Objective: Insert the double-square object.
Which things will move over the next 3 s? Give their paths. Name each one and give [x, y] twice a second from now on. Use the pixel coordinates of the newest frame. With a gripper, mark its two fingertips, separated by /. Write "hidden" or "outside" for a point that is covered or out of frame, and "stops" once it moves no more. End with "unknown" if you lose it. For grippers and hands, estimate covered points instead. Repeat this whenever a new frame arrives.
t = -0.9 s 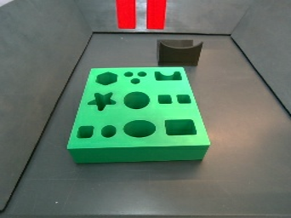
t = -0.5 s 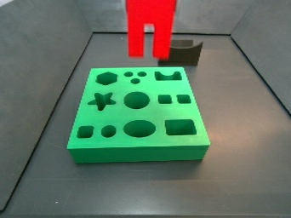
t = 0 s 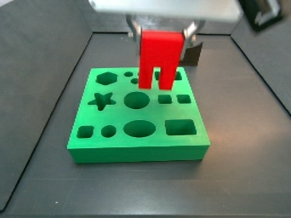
red double-square peg: [160, 59] [161, 72] [164, 72] [176, 73] [182, 77] [179, 86] [176, 98]
gripper: [170, 53]/[148, 52] [172, 68]/[151, 67] [174, 68]/[154, 67] [185, 67]/[165, 67] [194, 68]/[173, 69] [187, 80]/[168, 79] [184, 94]/[166, 93]

